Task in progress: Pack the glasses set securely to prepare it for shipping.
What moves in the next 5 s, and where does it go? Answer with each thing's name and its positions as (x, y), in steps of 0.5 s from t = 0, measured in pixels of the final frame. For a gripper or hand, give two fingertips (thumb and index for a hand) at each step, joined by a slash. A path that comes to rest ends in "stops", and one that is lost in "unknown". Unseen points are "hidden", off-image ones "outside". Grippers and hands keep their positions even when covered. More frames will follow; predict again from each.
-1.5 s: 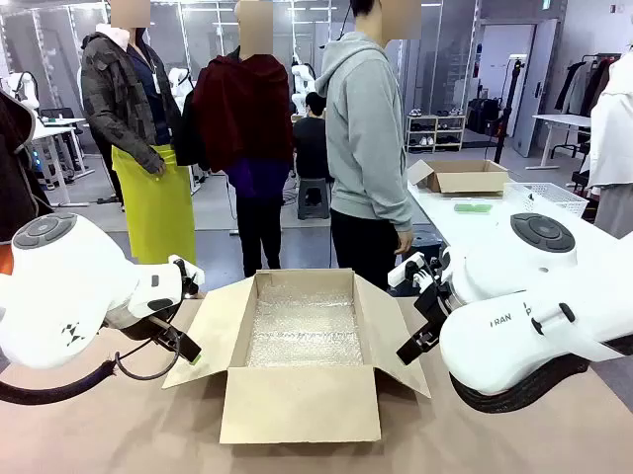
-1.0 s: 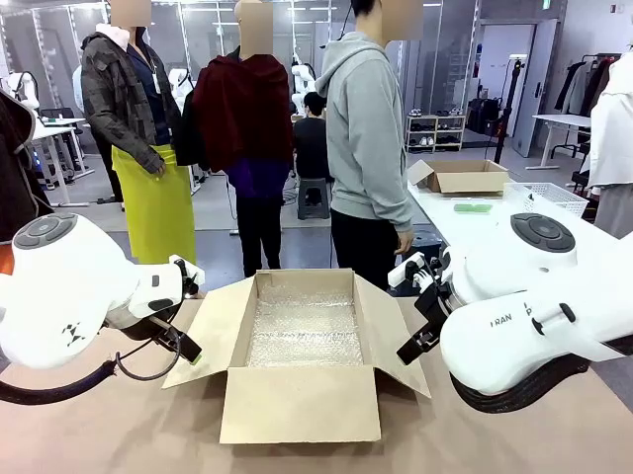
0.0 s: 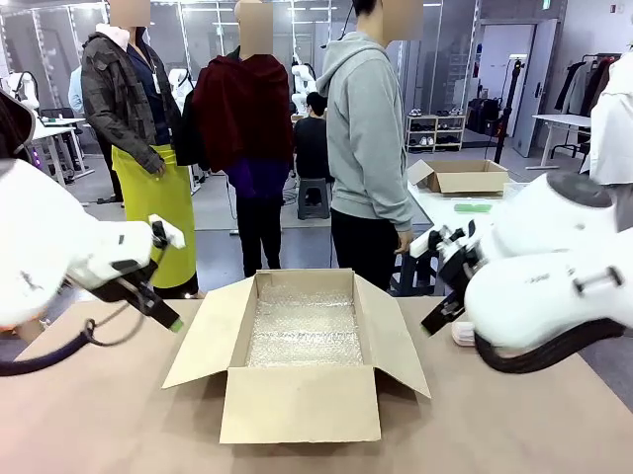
pink glasses case: (491, 334) (491, 334) (491, 334) (491, 334) (491, 334) (491, 334) (491, 334) (491, 334) (490, 333) (488, 327) (484, 304)
green glasses case: (473, 207) (473, 207) (473, 207) (473, 207) (473, 207) (468, 189) (462, 166) (452, 150) (448, 150) (451, 161) (445, 169)
hand on the right: (409, 247)/(398, 253) (415, 232)/(404, 240) (421, 217)/(411, 228) (493, 185)/(494, 195) outside (520, 156)/(524, 165) (471, 152)/(473, 163) (454, 150)/(458, 160) (449, 152)/(454, 162) (452, 151)/(456, 166) (444, 161)/(446, 174)
hand on the left: outside outside outside (446, 193)/(455, 188) (451, 202)/(463, 199) (449, 189)/(463, 184) outside (432, 140)/(441, 145) (431, 142)/(440, 148) (434, 149)/(443, 154) outside
robot's left gripper: (180, 330)/(153, 307) (136, 285)/(114, 262) (123, 277)/(99, 255) stops
robot's right gripper: (457, 309)/(426, 332) (514, 284)/(496, 313) (523, 280)/(511, 310) (519, 276)/(514, 307) (504, 278)/(520, 305) (505, 294)/(521, 317) (495, 311)/(509, 333) (489, 322)/(503, 344) (487, 333)/(500, 353) (488, 336)/(494, 347) (486, 304)/(494, 319)

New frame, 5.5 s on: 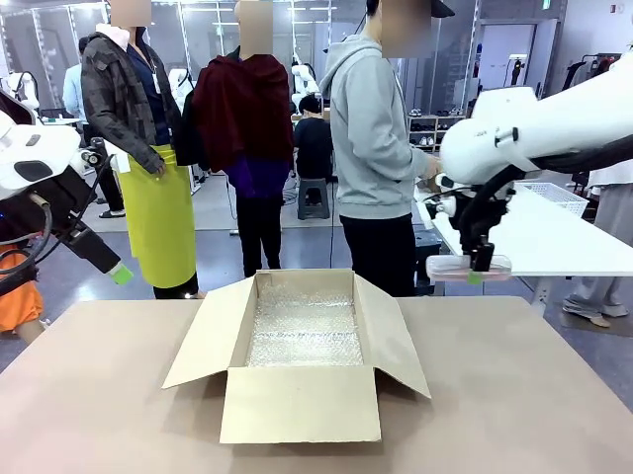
pink glasses case: (468, 267) (403, 262) (335, 277) (316, 295) (311, 310) (312, 319) stops
hand on the right: (440, 161)/(442, 174) outside outside outside (434, 169)/(436, 179) (434, 170)/(436, 180) outside outside (457, 327)/(477, 336) (466, 316)/(482, 322) (497, 262)/(509, 259)
hand on the left: outside outside outside outside outside outside outside outside (421, 173)/(428, 178) outside (430, 185)/(434, 192)
robot's right gripper: (469, 271)/(475, 285) (399, 264)/(402, 278) (329, 276)/(329, 291) (318, 299)/(316, 313) (314, 308)/(312, 326) (312, 305)/(310, 326) (313, 305)/(311, 326) (313, 305)/(311, 326) (313, 302)/(311, 323) (339, 247)/(334, 270) (387, 237)/(374, 261)

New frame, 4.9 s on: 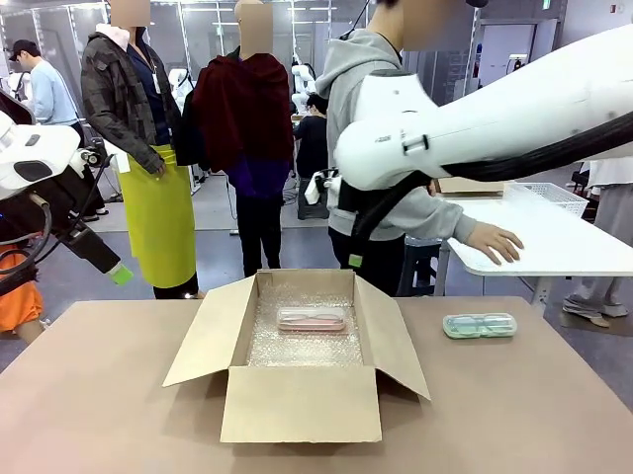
hand on the right: (500, 264)/(512, 261) (485, 255)/(497, 253) (471, 246)/(481, 246) (459, 240)/(468, 241) (457, 245)/(465, 247) (464, 230)/(464, 238) (471, 202)/(472, 213) outside outside outside outside
hand on the left: (430, 186)/(434, 193) (429, 183)/(433, 191) (427, 181)/(432, 190) (429, 183)/(435, 192) (441, 207)/(452, 212) outside (445, 172)/(458, 171) outside outside outside outside
robot's right gripper: (371, 239)/(359, 263) (455, 249)/(433, 272) (515, 270)/(480, 289) (529, 278)/(490, 292) (525, 274)/(488, 288) (513, 276)/(481, 290) (498, 276)/(477, 294) (491, 272)/(484, 295) (492, 271)/(486, 294) (481, 294)/(492, 317) (483, 309)/(498, 332)

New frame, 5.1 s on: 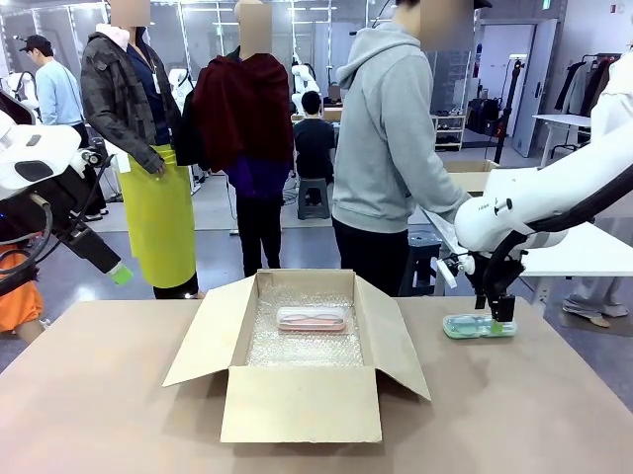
green glasses case: (480, 326) (480, 326) (481, 327) (480, 320) (478, 284) (477, 281) (466, 275) (407, 263) (332, 288) (315, 313) (315, 326)
brown cardboard box: (464, 177) (464, 177) (450, 177) (445, 177) (457, 185) (470, 193) (479, 201) (484, 202) (484, 202) (484, 202) hidden
hand on the right: outside (483, 202)/(487, 212) (488, 184)/(490, 196) (504, 148)/(516, 159) outside (479, 132)/(487, 140) (474, 111)/(481, 120) outside outside outside outside
hand on the left: outside (451, 178)/(463, 172) outside (470, 147)/(481, 143) outside outside (436, 170)/(446, 175) outside outside outside outside
robot's right gripper: (483, 312)/(498, 334) (476, 319)/(490, 342) (476, 328)/(486, 345) (475, 318)/(484, 333) (473, 278)/(481, 293) (472, 280)/(479, 295) (469, 276)/(477, 292) (402, 262)/(409, 278) (329, 287)/(333, 303) (312, 312)/(317, 327) (315, 335)/(319, 351)

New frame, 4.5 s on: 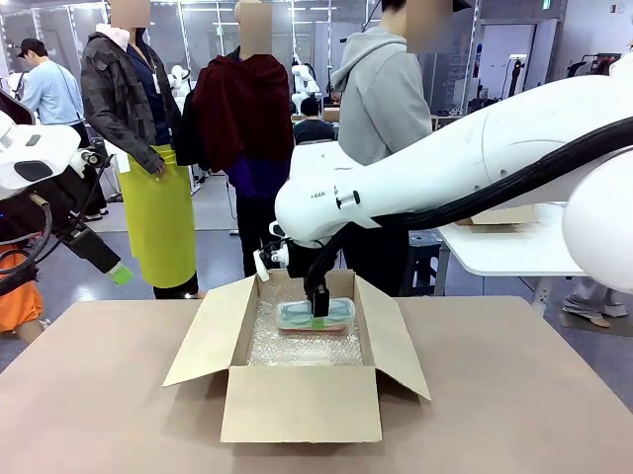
green glasses case: (315, 313) (315, 326) (315, 339) (315, 344) stops
brown cardboard box: (484, 202) hidden hidden hidden hidden hidden hidden hidden (477, 209) (473, 209) (470, 209)
robot's left gripper: (125, 279)/(101, 257) (125, 279)/(101, 257) (125, 279)/(101, 257) (125, 279)/(101, 257) (125, 279)/(101, 257) (125, 279)/(101, 257) (127, 282)/(103, 260) (156, 294)/(132, 299) (170, 276)/(154, 299) (178, 288)/(164, 311) (181, 287)/(167, 310)
robot's right gripper: (312, 312)/(317, 327) (315, 335)/(319, 351) (311, 335)/(316, 357) (308, 326)/(312, 349) (308, 325)/(312, 348) (308, 325)/(312, 349) (309, 324)/(312, 347) (333, 276)/(328, 299) (401, 252)/(382, 272) (466, 256)/(437, 275) (471, 258)/(441, 277)

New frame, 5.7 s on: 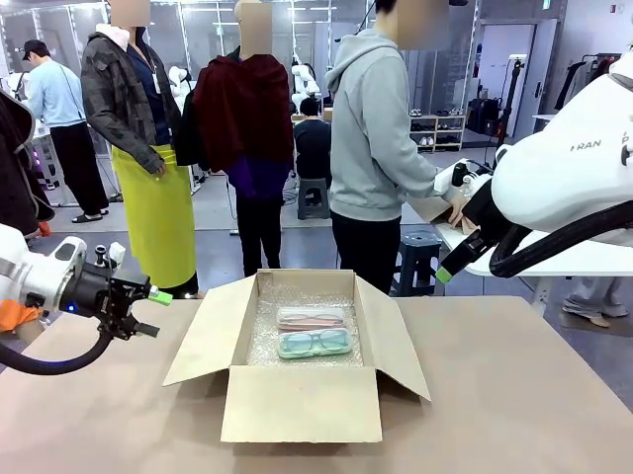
pink glasses case: (312, 319) (312, 319) (312, 319) (312, 319) (312, 319) (311, 319) (311, 318) (310, 317) (271, 317) (211, 318) (172, 322)
green glasses case: (315, 344) (315, 344) (315, 344) (315, 344) (315, 344) (314, 344) (313, 343) (312, 343) (273, 342) (212, 342) (171, 346)
open cardboard box lined with bubble wrap: (304, 344) (304, 344) (304, 344) (304, 344) (304, 344) (303, 343) (302, 342) (301, 341) (259, 342) (191, 344) (146, 349)
robot's left gripper: (172, 304)/(161, 333) (187, 310)/(178, 341) (202, 312)/(194, 344) (207, 309)/(204, 335) (192, 304)/(193, 315) (202, 310)/(202, 313) (201, 313)/(201, 313) (201, 313)/(201, 314) (164, 320)/(164, 321) (78, 325)/(78, 326) (26, 334)/(26, 335)

